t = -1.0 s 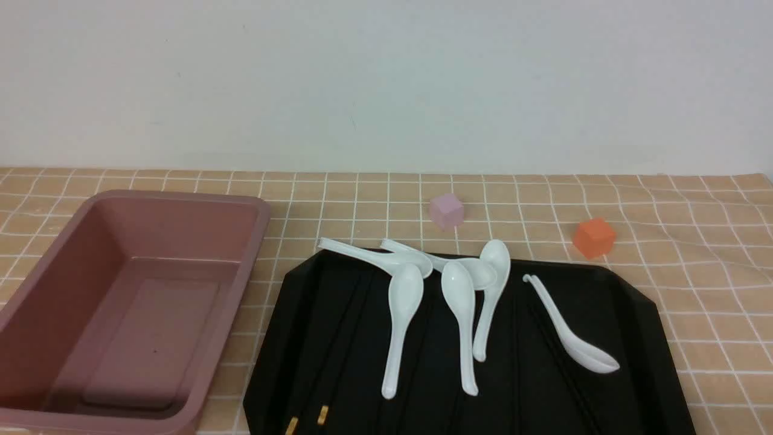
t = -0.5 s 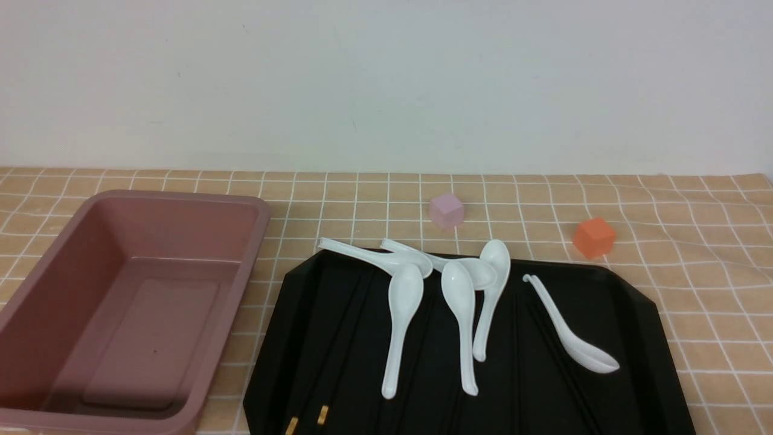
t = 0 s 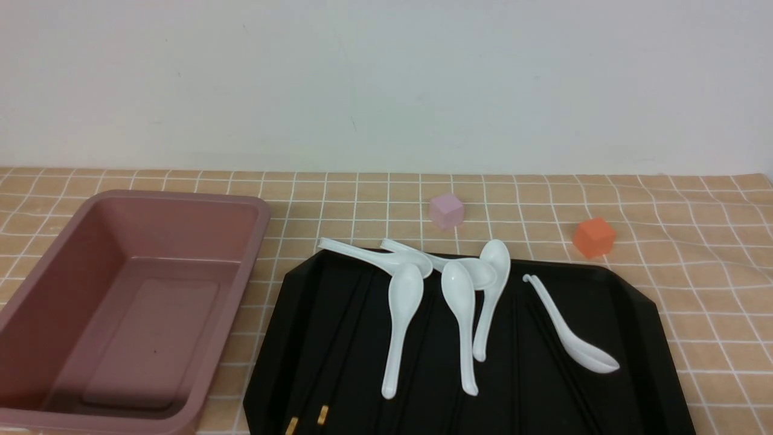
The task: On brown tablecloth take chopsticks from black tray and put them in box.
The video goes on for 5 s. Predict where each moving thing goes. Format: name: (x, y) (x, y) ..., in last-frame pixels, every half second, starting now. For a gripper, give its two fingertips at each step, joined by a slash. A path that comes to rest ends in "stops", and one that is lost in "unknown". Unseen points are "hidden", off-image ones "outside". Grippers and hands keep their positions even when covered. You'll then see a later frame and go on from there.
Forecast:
black chopstick with gold band: (324, 355) (324, 355) (324, 355) (324, 355) (324, 355) (324, 355) (326, 356) (329, 356) (336, 356) (332, 335) (130, 273)
black chopstick with gold band: (345, 347) (345, 347) (345, 347) (345, 347) (345, 347) (345, 347) (345, 347) (345, 347) (348, 344) (344, 317) (140, 255)
robot's left gripper: outside outside outside outside outside (317, 412)/(326, 414) (302, 397)/(345, 405) (311, 404)/(351, 411) (331, 410)/(344, 411) (327, 375)/(342, 374) (125, 306)/(141, 303)

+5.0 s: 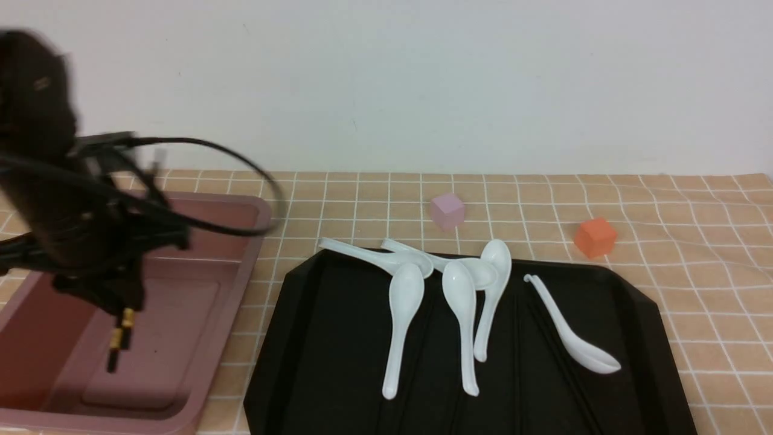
black chopstick with gold band: (130, 273) (121, 298) (128, 329) (130, 341) stops
black chopstick with gold band: (140, 255) (128, 284) (160, 326) (173, 343) stops
robot's left gripper: (125, 306)/(141, 303) (112, 335)/(129, 332) (71, 317)/(102, 312) outside outside outside outside outside stops

